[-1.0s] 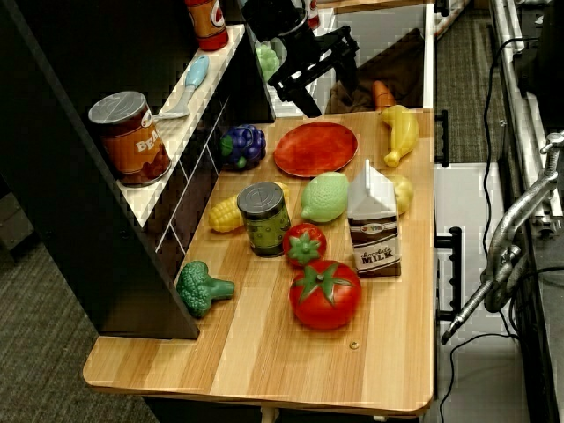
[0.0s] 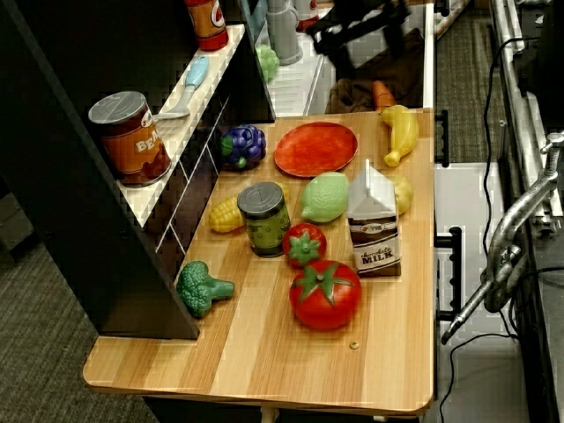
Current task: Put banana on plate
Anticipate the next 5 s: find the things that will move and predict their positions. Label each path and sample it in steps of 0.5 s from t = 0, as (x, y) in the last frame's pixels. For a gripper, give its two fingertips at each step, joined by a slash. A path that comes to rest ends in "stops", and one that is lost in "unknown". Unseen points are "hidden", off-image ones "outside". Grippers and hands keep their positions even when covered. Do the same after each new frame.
yellow toy banana: (402, 134) (402, 134) (402, 134) (402, 134) (402, 134) (402, 134) (408, 135) (415, 136) (423, 138) (414, 110) (385, 91)
black robot gripper: (348, 77)/(397, 57) (398, 80)/(450, 64) (418, 90)/(469, 77) (400, 101)/(453, 90) (392, 109)/(443, 97) (383, 117)/(432, 104) (388, 126)/(434, 115) (397, 137)/(439, 127) (405, 147)/(445, 138) (397, 124)/(435, 112) (369, 106)/(406, 91)

